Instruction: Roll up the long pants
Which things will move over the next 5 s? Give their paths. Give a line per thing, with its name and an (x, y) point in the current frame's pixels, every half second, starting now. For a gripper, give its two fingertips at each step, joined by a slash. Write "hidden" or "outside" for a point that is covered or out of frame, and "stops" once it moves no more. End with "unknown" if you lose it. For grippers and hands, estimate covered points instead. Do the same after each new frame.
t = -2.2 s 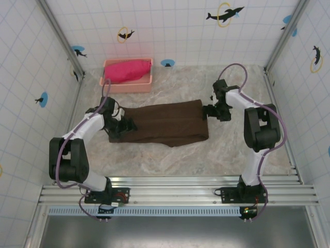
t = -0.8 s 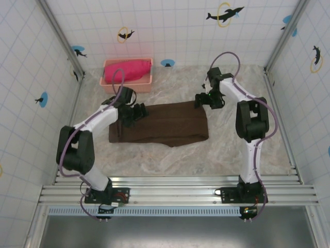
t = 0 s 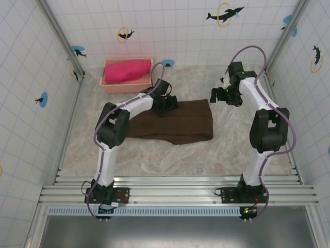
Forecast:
brown long pants: (166, 122) (194, 141) (191, 144) (191, 135) (193, 125) (193, 121) (193, 121) (193, 121) (192, 121) (191, 120) (185, 115)
robot's left gripper: (165, 112)/(178, 106) (192, 128)/(206, 127) (161, 121)/(177, 116) (155, 117)/(169, 113) (180, 84)/(193, 78) (163, 128)/(177, 124) (183, 153)/(197, 151) (177, 156)/(192, 154) (165, 152)/(179, 149) (175, 151)/(176, 151) (163, 141)/(164, 141)
robot's right gripper: (211, 101)/(227, 104) (220, 103)/(237, 107) (219, 104)/(236, 107) (217, 109)/(234, 112) (218, 114)/(234, 117) (211, 122)/(228, 124) (203, 104)/(218, 108) (189, 84)/(201, 89) (190, 93)/(202, 98) (195, 88)/(208, 93) (195, 92)/(208, 97)

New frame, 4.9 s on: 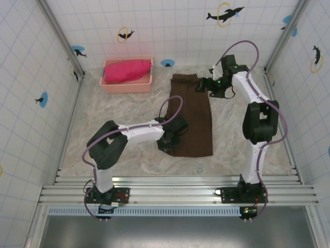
brown long pants: (188, 118) (180, 111) (178, 111) (176, 111) (172, 111) (172, 111) (172, 110) (172, 109) (168, 111) (165, 112) (164, 113)
robot's left gripper: (169, 147)/(170, 146) (145, 124)/(162, 120) (132, 133)/(150, 128) (122, 143)/(141, 138) (127, 158)/(141, 147) (140, 154)/(149, 141) (149, 146)/(153, 139) (153, 142)/(153, 141) (142, 135)/(142, 135) (136, 138)/(136, 137) (136, 135)/(136, 135)
robot's right gripper: (195, 91)/(209, 95) (193, 98)/(207, 101) (192, 87)/(205, 91) (193, 85)/(205, 90) (179, 81)/(190, 87) (196, 77)/(209, 81) (193, 96)/(208, 96) (191, 125)/(206, 119) (185, 142)/(195, 125) (176, 160)/(185, 142) (167, 166)/(176, 149)

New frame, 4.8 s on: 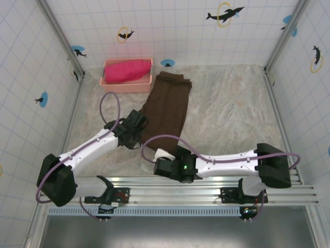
brown long pants: (164, 113) (164, 113) (163, 113) (163, 114) (163, 114) (162, 115) (160, 117) (158, 114) stops
robot's left gripper: (135, 137)/(135, 136) (135, 136)/(135, 136) (134, 136)/(134, 135) (133, 137)/(133, 137) (133, 138)/(133, 137) (130, 141)/(131, 139) (117, 148)/(127, 135) (123, 155)/(133, 141) (127, 151)/(134, 137) stops
robot's right gripper: (170, 166)/(179, 149) (163, 167)/(172, 151) (162, 162)/(170, 147) (159, 155)/(168, 142) (173, 152)/(173, 152) (169, 158)/(170, 157) (169, 155)/(170, 154) (164, 151)/(164, 150) stops

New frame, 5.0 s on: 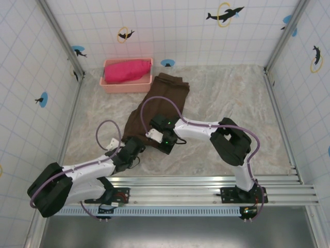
robot's left gripper: (129, 150)/(134, 138) (132, 142)/(132, 141) (134, 142)/(134, 142) (134, 136)/(134, 136) (135, 130)/(135, 130) (132, 130)/(132, 130) (132, 130)/(132, 130) (131, 131)/(131, 130) (130, 128)/(130, 128) (129, 128)/(129, 128) (120, 126)/(131, 119)
robot's right gripper: (164, 151)/(164, 150) (164, 151)/(165, 150) (169, 151)/(171, 148) (180, 137)/(188, 128) (169, 157)/(174, 139) (155, 159)/(159, 144) (157, 157)/(161, 146) (157, 151)/(161, 141) (159, 146)/(160, 141) (160, 144)/(160, 142) (165, 145)/(166, 142)

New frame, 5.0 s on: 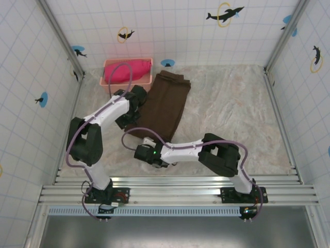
brown long pants: (160, 109) (162, 109) (163, 109) (163, 109) (163, 108) (163, 107) (164, 107) (166, 109) (165, 111) (164, 113) (163, 116)
robot's left gripper: (120, 126)/(131, 119) (117, 133)/(129, 125) (125, 141)/(136, 131) (137, 140)/(145, 129) (138, 142)/(143, 132) (140, 134)/(142, 126) (142, 132)/(142, 131) (147, 137)/(148, 137) (146, 139)/(147, 138) (143, 142)/(143, 142) (140, 144)/(140, 144)
robot's right gripper: (165, 145)/(166, 142) (170, 143)/(172, 140) (173, 142)/(174, 139) (173, 142)/(174, 140) (173, 140)/(175, 138) (173, 140)/(175, 138) (174, 139)/(176, 137) (176, 133)/(186, 122) (186, 132)/(197, 119) (172, 150)/(177, 134) (171, 147)/(172, 145)

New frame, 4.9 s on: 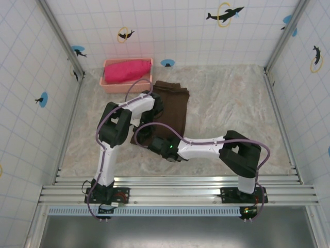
brown long pants: (163, 116) (163, 115) (162, 112) (162, 111) (162, 111) (163, 110) (165, 108) (167, 106) (167, 108) stops
robot's left gripper: (140, 144)/(141, 144) (125, 142)/(138, 131) (125, 140)/(136, 127) (132, 134)/(139, 120) (133, 133)/(139, 120) (141, 126)/(142, 124) (144, 127)/(145, 125) (144, 127)/(146, 126) (144, 130)/(146, 129) (144, 132)/(145, 131) (134, 141)/(146, 129)
robot's right gripper: (172, 145)/(172, 144) (168, 148)/(169, 146) (160, 143)/(162, 142) (161, 143)/(162, 142) (161, 143)/(162, 142) (162, 143)/(163, 142) (172, 145)/(183, 134) (172, 141)/(182, 125) (166, 142)/(174, 126) (168, 137)/(169, 136) (167, 139)/(168, 136)

